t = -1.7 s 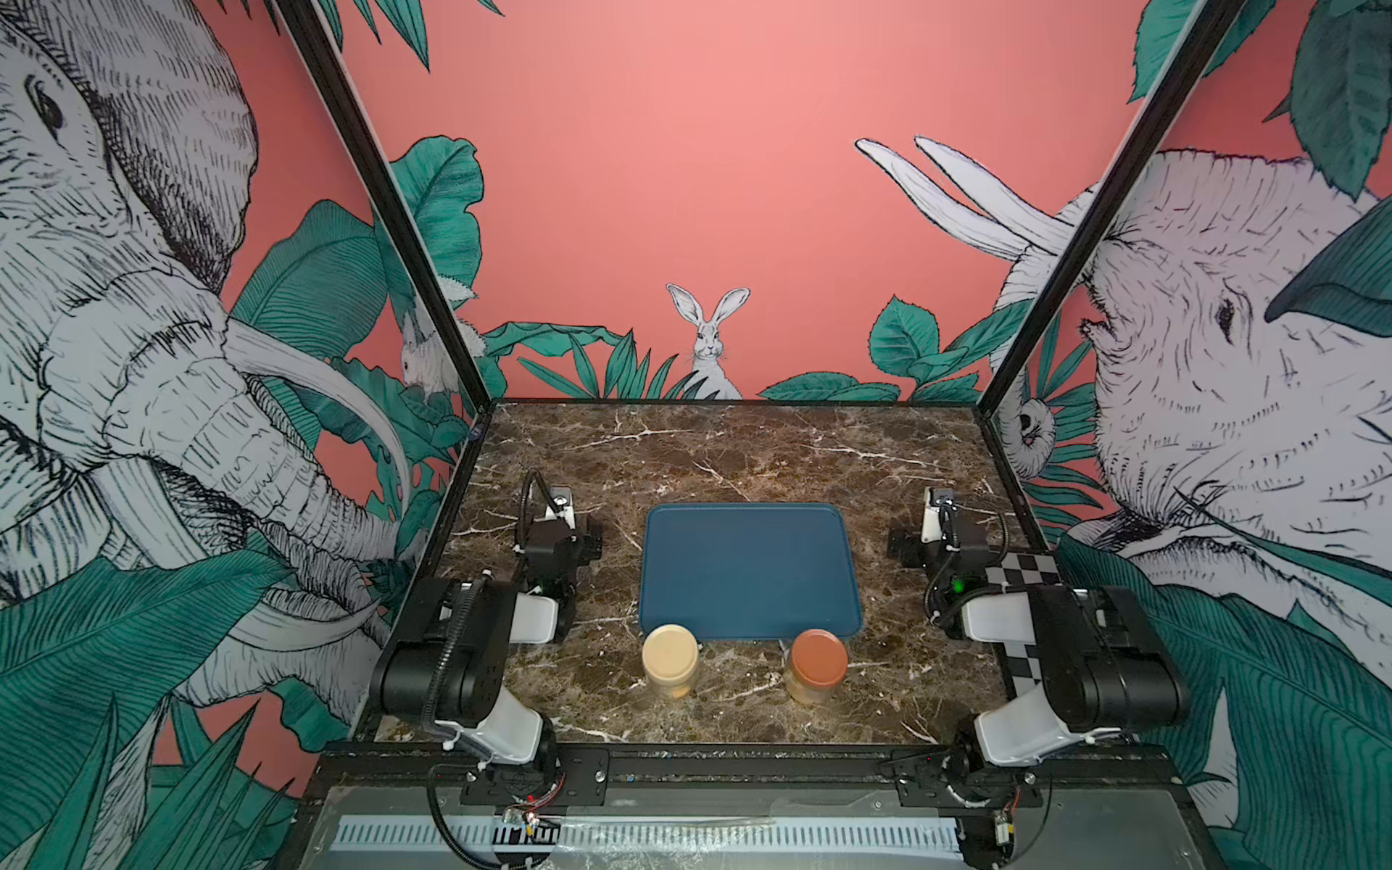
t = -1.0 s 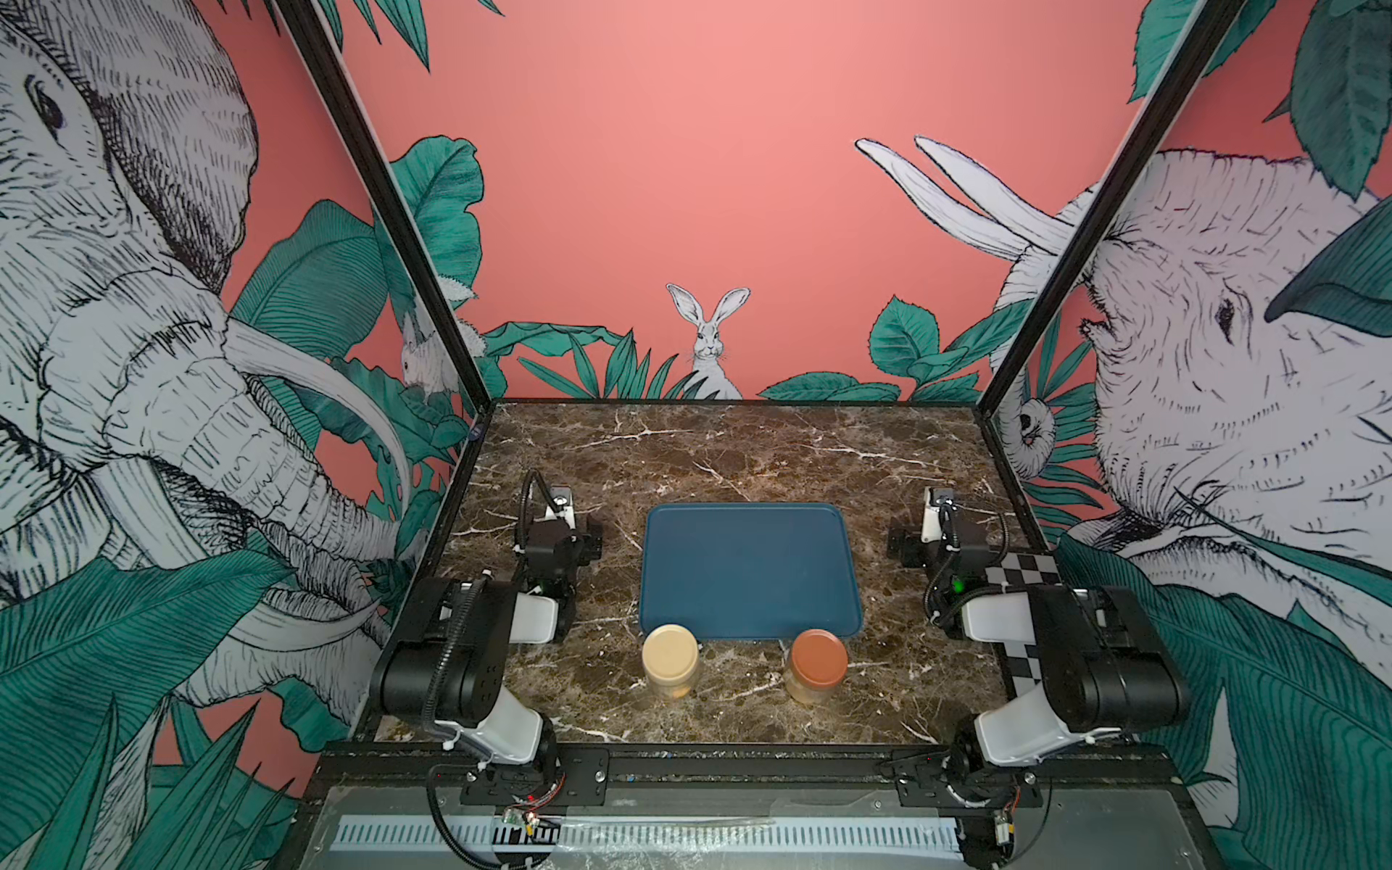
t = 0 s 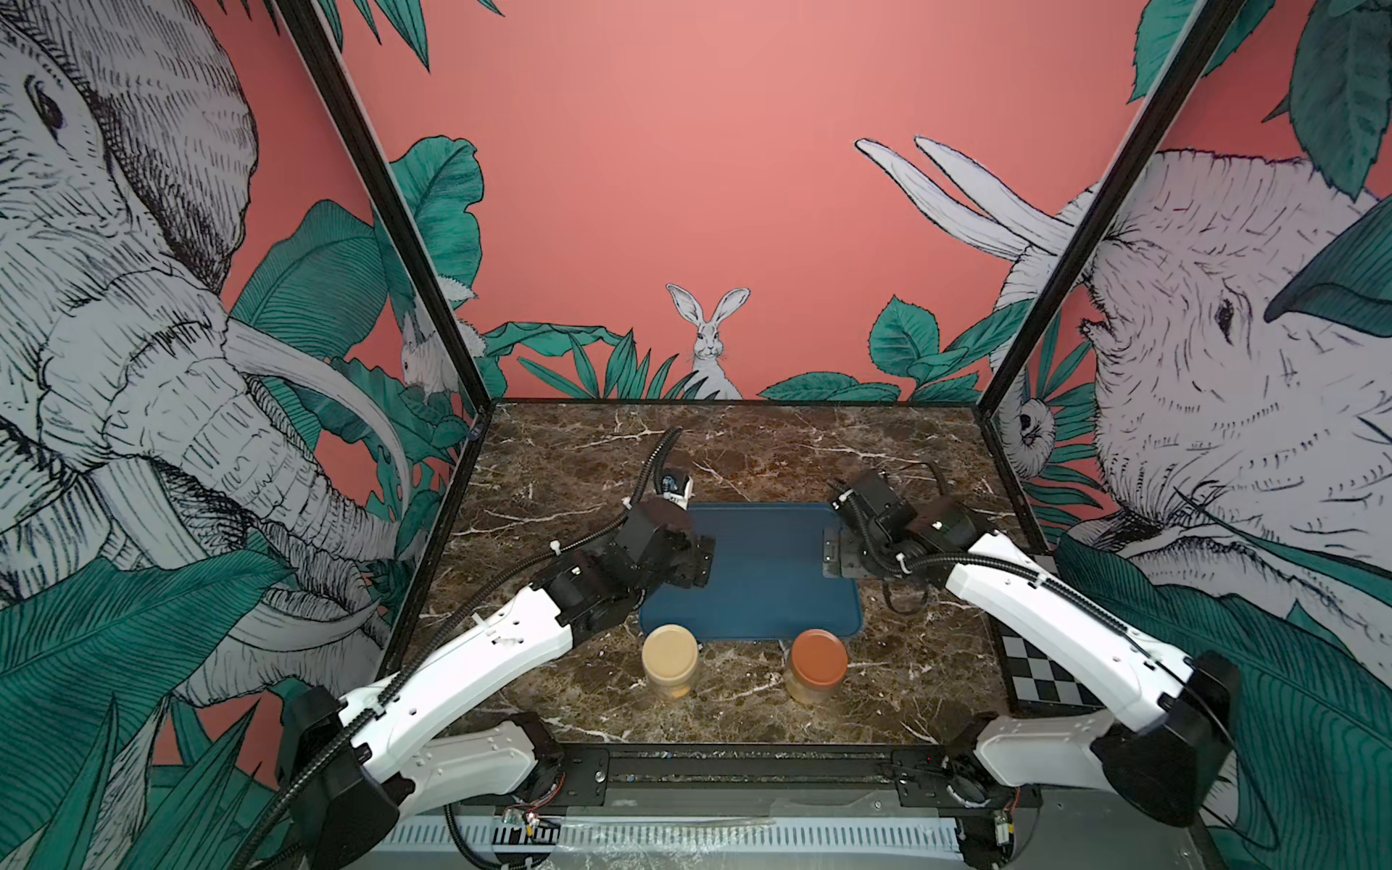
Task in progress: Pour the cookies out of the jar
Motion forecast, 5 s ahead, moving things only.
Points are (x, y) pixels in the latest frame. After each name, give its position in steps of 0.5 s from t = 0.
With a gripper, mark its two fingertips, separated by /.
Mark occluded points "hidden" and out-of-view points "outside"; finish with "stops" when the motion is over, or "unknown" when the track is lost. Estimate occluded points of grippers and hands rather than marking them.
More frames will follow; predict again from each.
clear plastic cookie jar: (816, 670) (816, 670) (816, 670) (816, 670) (815, 664) (810, 633) (803, 602) (785, 568) (770, 569) (755, 570) (750, 559)
red-brown jar lid: (818, 657) (818, 657) (818, 657) (818, 657) (818, 651) (819, 620) (818, 590) (809, 561) (793, 558) (776, 555) (770, 540)
assorted small cookies: (811, 685) (811, 685) (811, 685) (811, 685) (810, 678) (802, 643) (792, 608) (770, 572) (757, 575) (744, 579) (740, 568)
robot's left gripper: (659, 527)/(708, 539) (653, 559)/(706, 566) (647, 562)/(702, 567) (644, 565)/(701, 570) (644, 572)/(701, 577) (646, 569)/(703, 576) (678, 527)/(731, 543) (756, 553)/(789, 599) (758, 560)/(785, 604) (746, 555)/(777, 596) (741, 551)/(773, 590)
robot's right gripper: (831, 552)/(891, 556) (778, 627)/(838, 615) (781, 655)/(839, 644) (785, 667)/(844, 656) (789, 672)/(844, 662) (790, 669)/(842, 658) (794, 587)/(847, 590) (775, 551)/(821, 558) (752, 554)/(793, 564) (743, 544)/(778, 558) (737, 539)/(775, 558)

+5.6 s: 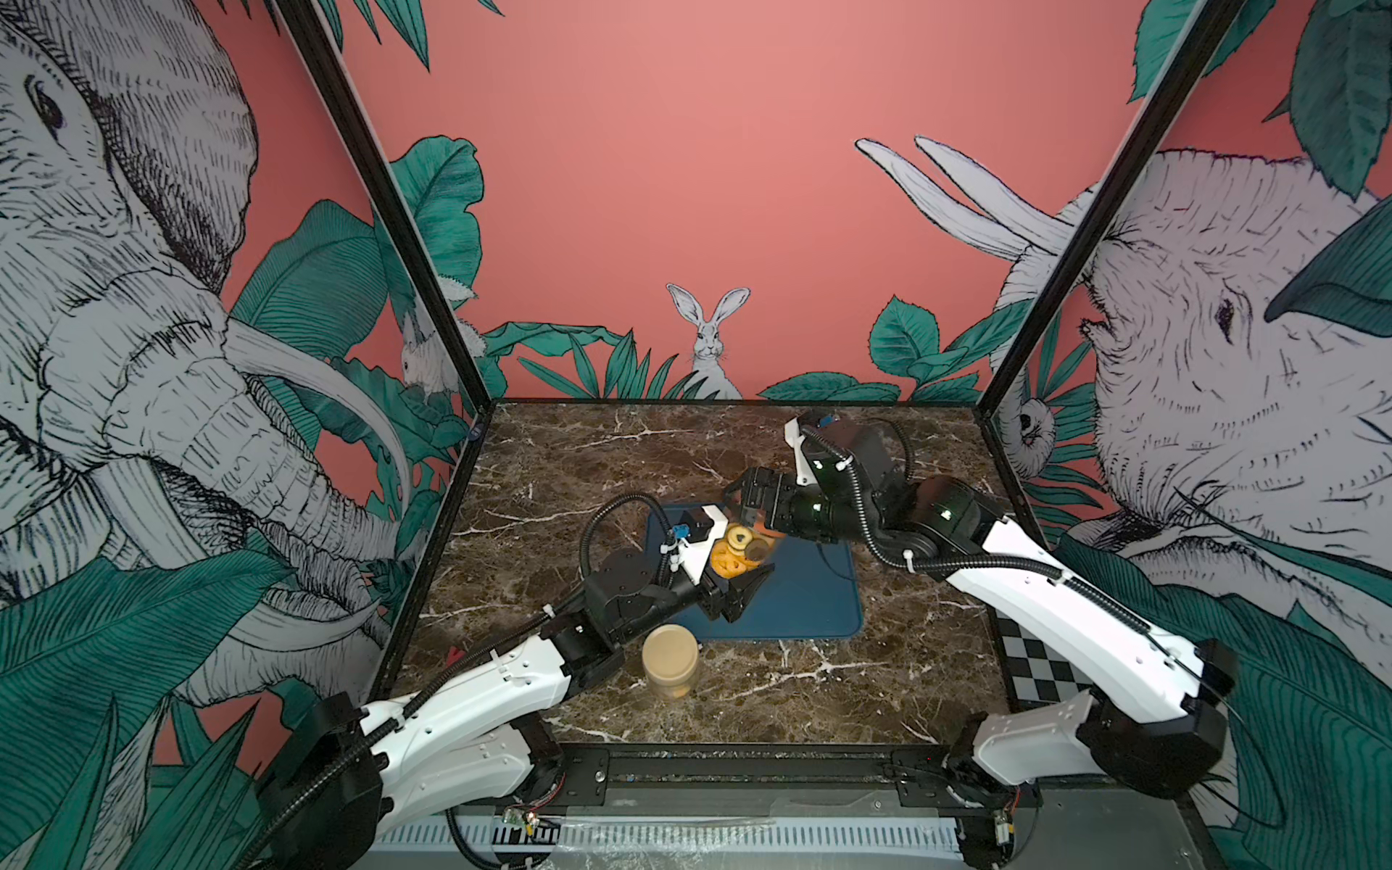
clear plastic cookie jar: (744, 546) (739, 537) stops
red-brown jar lid: (761, 522) (756, 513) (751, 505) stops
assorted small cookies: (735, 555) (730, 546) (725, 537) (720, 529) (726, 538) stops
robot's left gripper: (737, 526)/(772, 566) (734, 526)/(770, 563) (737, 521)/(764, 555) (732, 506)/(756, 543) (725, 523)/(762, 559) (722, 516)/(762, 553) (722, 514)/(761, 551) stops
robot's right gripper: (724, 493)/(774, 509) (724, 494)/(767, 508) (719, 490)/(748, 490) (714, 480)/(748, 480) (733, 461)/(785, 480) (728, 489)/(782, 511) (714, 484)/(762, 510) (719, 483)/(766, 510) (724, 487)/(764, 509) (718, 494)/(746, 506) (721, 485)/(760, 496)

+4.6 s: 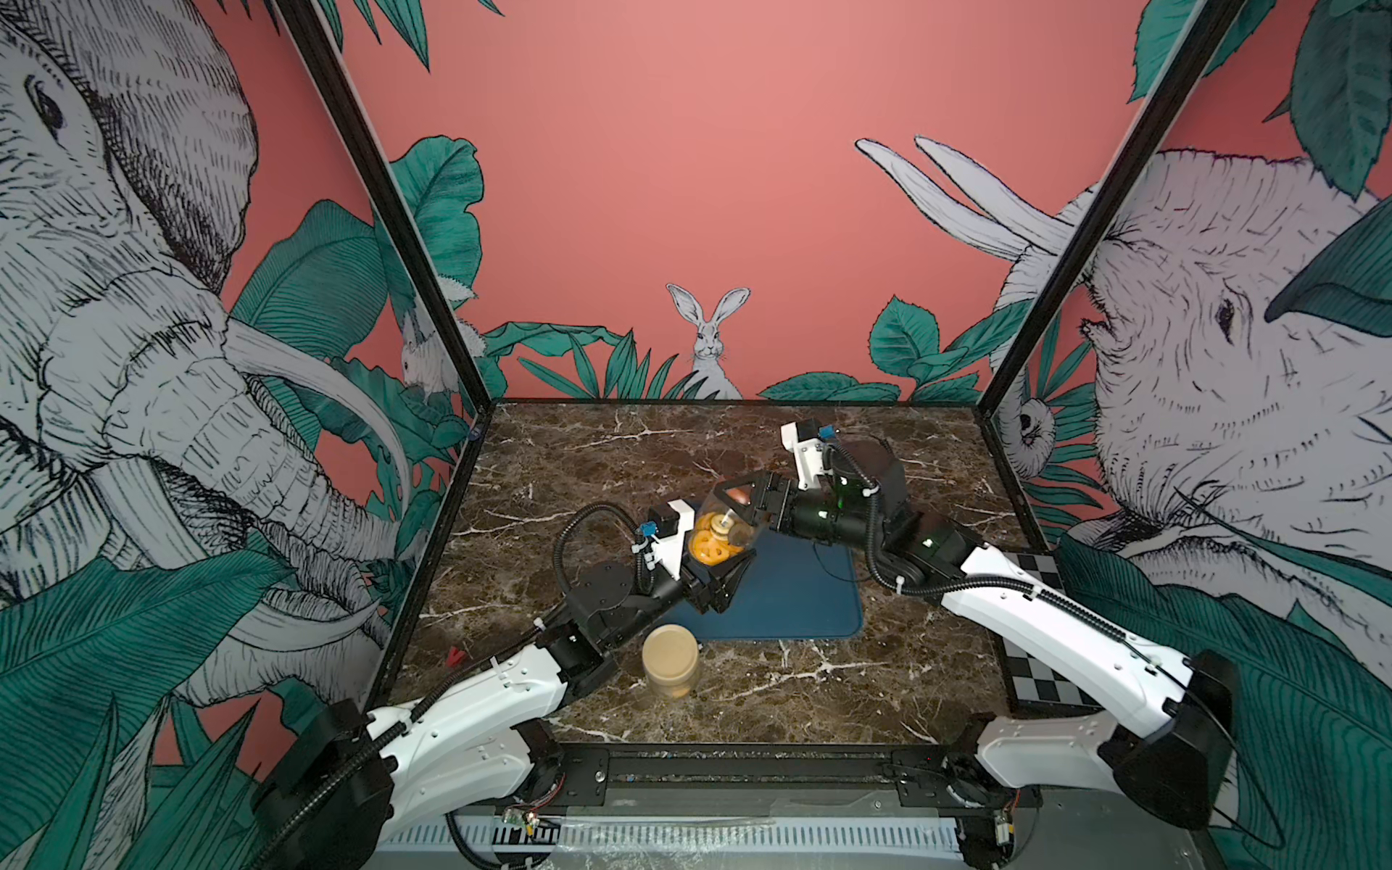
robot's right gripper: (717, 492)/(744, 503) (729, 484)/(771, 497) (744, 484)/(794, 510) (734, 477)/(779, 512) (735, 482)/(780, 516) (711, 488)/(751, 512) (709, 497)/(751, 515) (712, 493)/(762, 513) (734, 478)/(787, 504) (725, 483)/(775, 510) (726, 486)/(770, 511)

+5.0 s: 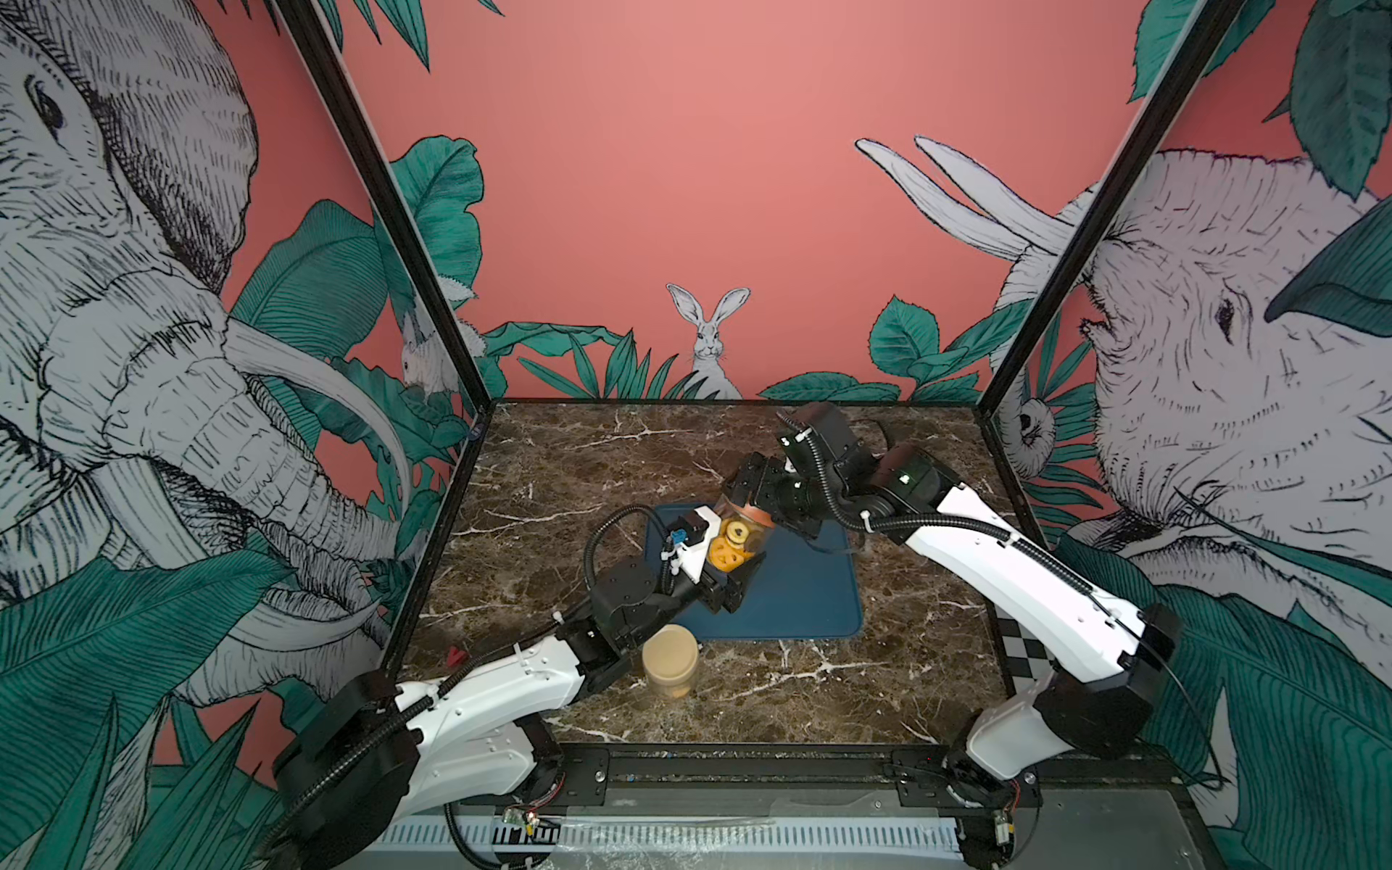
red-brown jar lid: (753, 509) (753, 502) (757, 496) (761, 490) (816, 479) (864, 550) (894, 605) (898, 624) stops
robot's right gripper: (726, 486)/(770, 511) (725, 490)/(761, 504) (735, 492)/(760, 491) (743, 487)/(763, 486) (788, 470)/(817, 480) (862, 574)/(906, 593) (874, 597)/(919, 613) (872, 606)/(926, 625) (851, 611)/(907, 619) (851, 629)/(907, 631) (850, 636)/(907, 637)

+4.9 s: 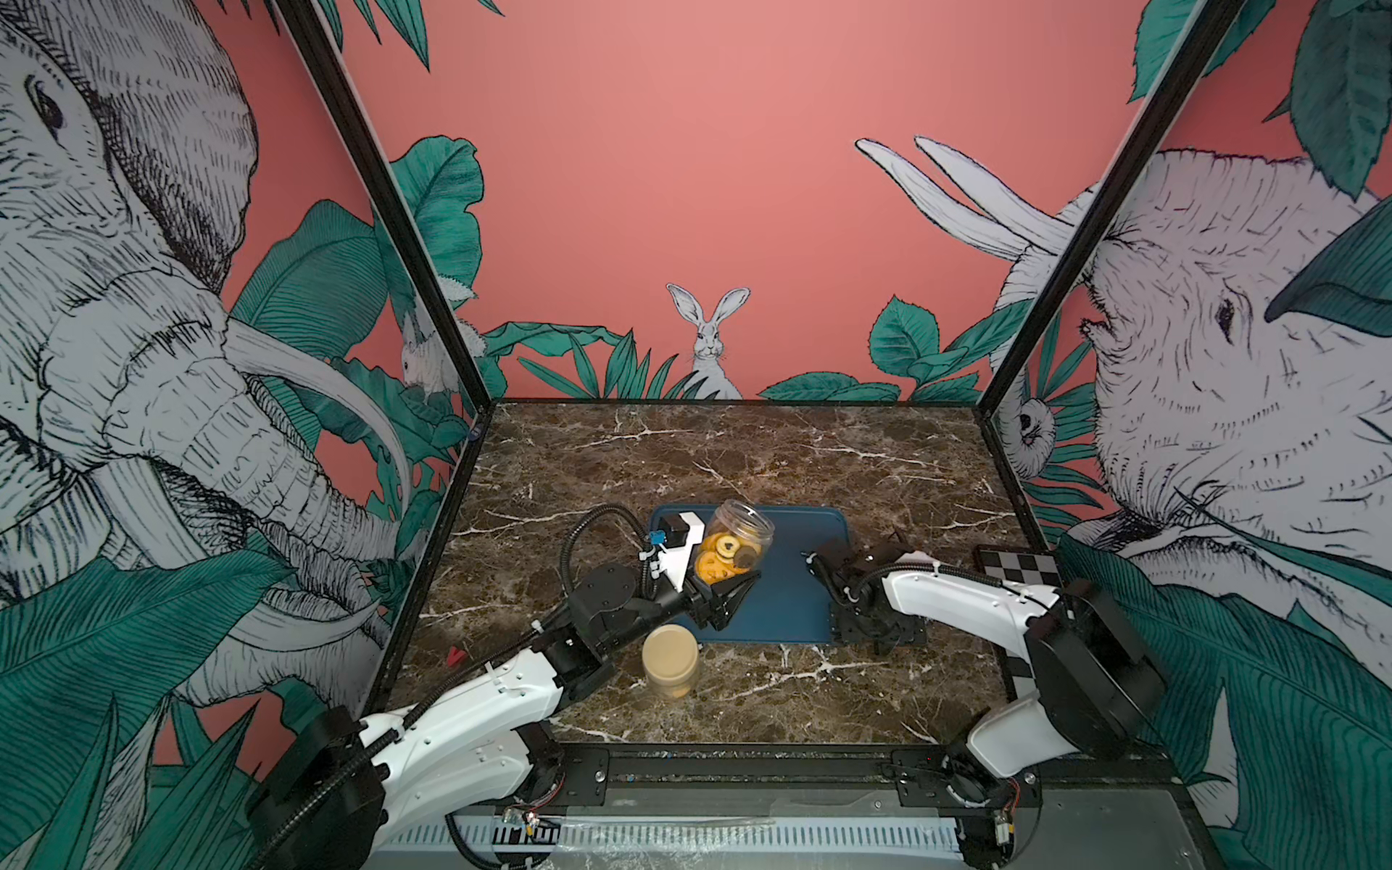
clear plastic cookie jar: (733, 544) (737, 546) (768, 546) (791, 546) (798, 551) (797, 554) (796, 570) (798, 582) (796, 574) (783, 578) (775, 595)
assorted small cookies: (722, 557) (726, 559) (757, 556) (780, 553) (795, 554) (791, 563) (791, 585) (798, 595) (795, 587) (779, 591) (768, 604)
robot's left gripper: (724, 537)/(757, 571) (727, 541)/(761, 575) (758, 539)/(789, 574) (778, 550)/(807, 583) (777, 558)/(808, 586) (771, 566)/(806, 587) (778, 585)/(821, 586) (796, 605)/(830, 576) (792, 605)/(827, 576) (770, 589)/(815, 605) (751, 572)/(780, 613)
robot's right gripper: (851, 636)/(907, 637) (850, 583)/(910, 588) (906, 557)/(972, 574) (920, 566)/(982, 587) stops

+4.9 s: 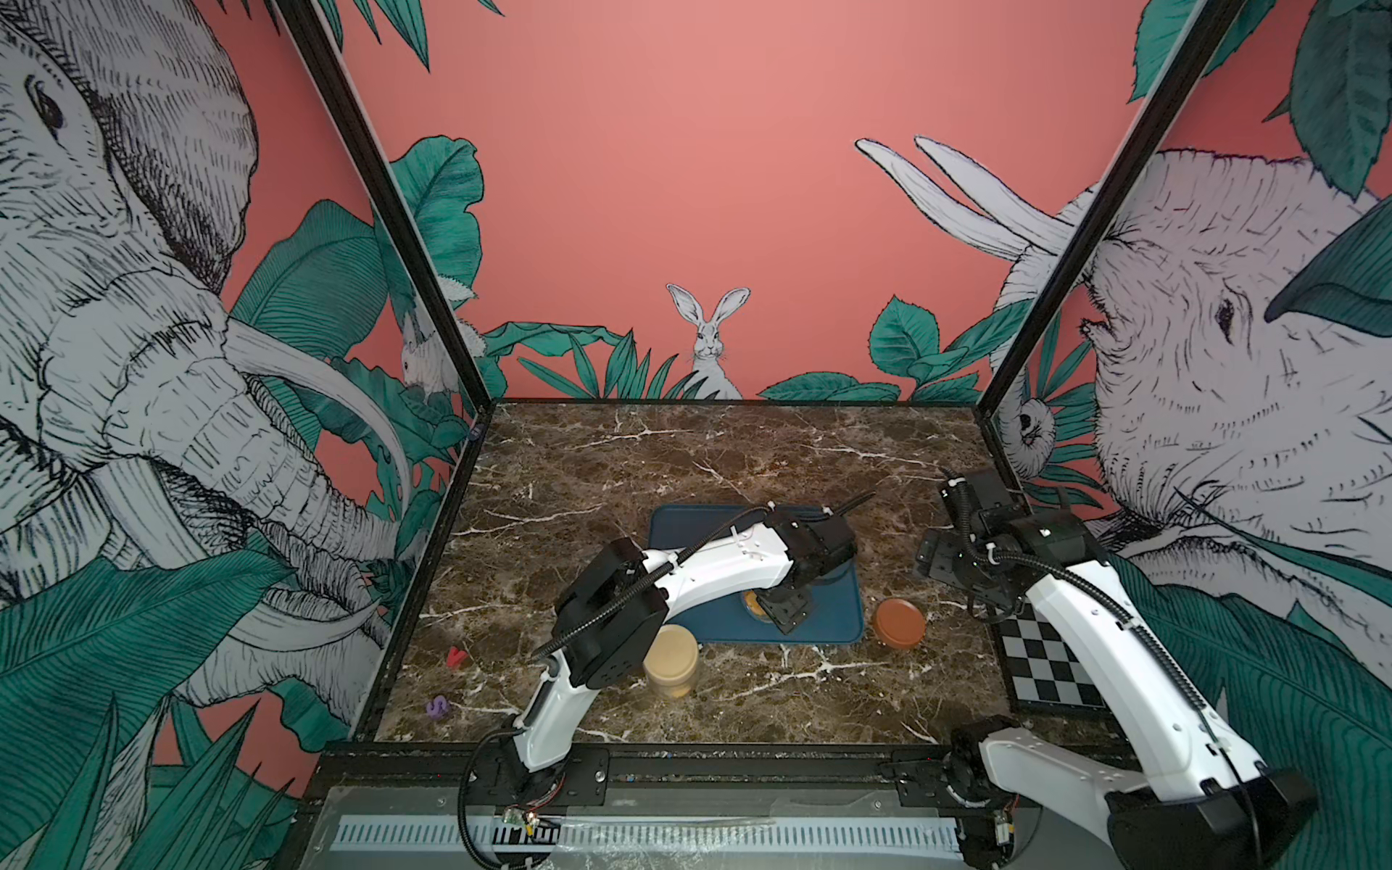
clear plastic cookie jar: (772, 594) (784, 598) (786, 595) (789, 589) (816, 586) (817, 579) (806, 586) (807, 574) (799, 579) (790, 599) (786, 599)
assorted small cookies: (766, 602) (775, 607) (780, 605) (790, 600) (814, 599) (816, 589) (808, 591) (821, 586) (828, 589) stops
robot's left gripper: (750, 579)/(783, 617) (769, 568)/(798, 611) (774, 582)/(811, 617) (785, 601)/(827, 590) (822, 616)/(842, 576) (822, 610)/(837, 565) (804, 615)/(831, 575) (796, 597)/(835, 571) (786, 588)/(833, 596) (767, 577)/(802, 617) (762, 575)/(784, 625)

